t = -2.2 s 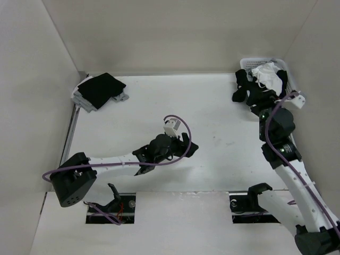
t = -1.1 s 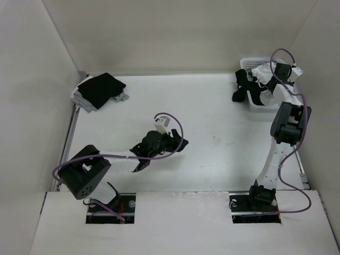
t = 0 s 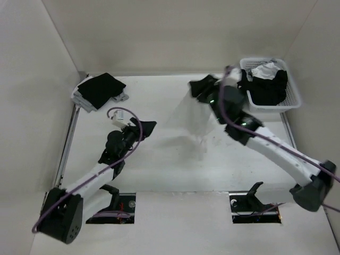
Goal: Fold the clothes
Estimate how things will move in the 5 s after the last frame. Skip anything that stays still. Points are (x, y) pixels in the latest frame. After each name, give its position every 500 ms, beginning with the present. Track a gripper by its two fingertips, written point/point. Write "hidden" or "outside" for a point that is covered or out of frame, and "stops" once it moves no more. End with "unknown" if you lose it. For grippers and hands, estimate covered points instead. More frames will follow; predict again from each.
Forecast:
white tank top: (195, 117) (175, 147) (175, 148) (175, 148) (175, 147) (176, 144) (178, 137) (180, 132) (188, 124) (186, 126) (175, 135)
robot's left gripper: (148, 125)/(155, 122) (142, 142)/(148, 139) (161, 147)/(172, 148) (162, 146)/(165, 146) (161, 146)/(163, 146) (158, 152)/(166, 152) (166, 159)/(178, 162) (182, 154)/(184, 155) (157, 93)/(159, 93) (151, 88)/(154, 87) (118, 116)/(125, 111)
robot's right gripper: (190, 81)/(196, 83) (187, 140)/(191, 141) (187, 143)/(191, 144) (183, 157)/(189, 157) (182, 163)/(183, 163) (185, 129)/(185, 129) (187, 110)/(187, 110) (190, 107)/(190, 107) (223, 93)/(223, 93) (177, 126)/(177, 126) (152, 174)/(155, 172)

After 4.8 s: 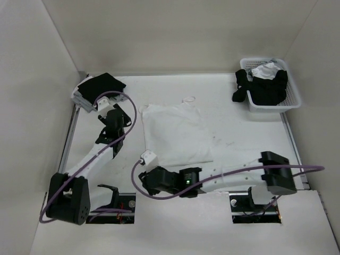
white tank top: (175, 135) (175, 135) (175, 135) (175, 135) (174, 135) (174, 135) (174, 136) (176, 142) (177, 126) (178, 87) (174, 105)
robot's left gripper: (116, 117)/(123, 112) (144, 148)/(146, 147) (140, 172)/(148, 168) (143, 165)/(148, 161) (144, 160)/(146, 159) (143, 160)/(145, 159) (143, 160)/(144, 159) (124, 113)/(126, 112) (129, 92)/(131, 91) (127, 68)/(128, 67) (134, 128)/(135, 127)
robot's right gripper: (143, 183)/(149, 177) (202, 150)/(204, 151) (206, 150)/(210, 151) (206, 153)/(211, 154) (211, 153)/(216, 155) (211, 159)/(214, 160) (210, 158)/(210, 158) (235, 115)/(235, 115) (227, 84)/(227, 84) (222, 53)/(222, 53) (213, 133)/(213, 133)

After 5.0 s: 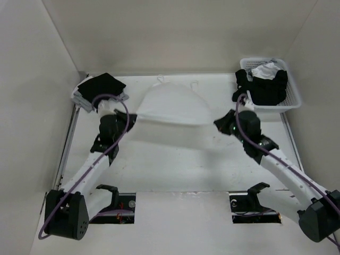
white tank top: (174, 105) (165, 150) (161, 153) (161, 150) (161, 149) (161, 149) (161, 149) (161, 149) (161, 149) (170, 152) (170, 159)
robot's left gripper: (134, 115)/(135, 114) (134, 149)/(135, 148) (124, 140)/(125, 139) (119, 140)/(121, 135) (125, 154)/(129, 150) (122, 169)/(129, 162) (123, 170)/(128, 165) (126, 166)/(127, 164) (129, 162)/(130, 161) (121, 131)/(122, 130) (128, 141)/(129, 140)
robot's right gripper: (215, 120)/(215, 120) (203, 169)/(203, 169) (200, 138)/(200, 138) (190, 124)/(192, 125) (198, 148)/(199, 148) (195, 156)/(200, 156) (195, 158)/(199, 159) (195, 160)/(199, 161) (195, 160)/(195, 160) (219, 148)/(219, 148) (209, 151)/(209, 151)

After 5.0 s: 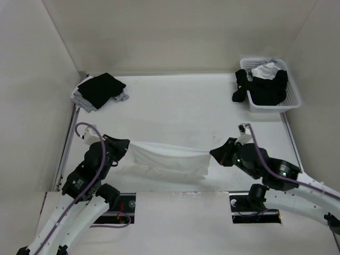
white tank top: (169, 159) (170, 152) (167, 163) (172, 158) (172, 140) (171, 135) (170, 140) (170, 143) (170, 145) (171, 145) (180, 147)
robot's left gripper: (127, 141)/(128, 140) (133, 125)/(134, 125) (124, 139)/(125, 138) (135, 141)/(137, 140) (139, 118)/(140, 117) (134, 118)/(135, 117) (132, 135)/(133, 134) (131, 148)/(133, 145) (147, 140)/(149, 138) (140, 139)/(142, 137) (150, 139)/(153, 137)
robot's right gripper: (210, 151)/(210, 151) (208, 136)/(208, 136) (209, 166)/(209, 166) (212, 145)/(212, 145) (204, 123)/(204, 123) (205, 122)/(205, 122) (203, 140)/(203, 140) (203, 153)/(206, 154) (200, 148)/(206, 151) (201, 148)/(202, 149) (212, 146)/(212, 146)

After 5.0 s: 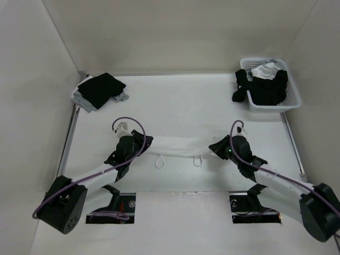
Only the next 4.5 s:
white tank top: (180, 147) (172, 147) (167, 146) stops
robot's left gripper: (148, 139)/(151, 137) (147, 141)/(150, 138) (140, 141)/(143, 138) (139, 143)/(142, 140) (161, 146)/(164, 144) (153, 146)/(156, 143) (139, 138)/(145, 135) (123, 146)/(131, 141) (120, 149)/(128, 142) (121, 149)/(129, 142)
robot's right gripper: (210, 146)/(210, 146) (193, 141)/(193, 141) (157, 142)/(157, 141) (160, 143)/(161, 143) (177, 142)/(177, 142) (182, 141)/(182, 141) (182, 126)/(190, 128) (215, 134)/(226, 139) stops

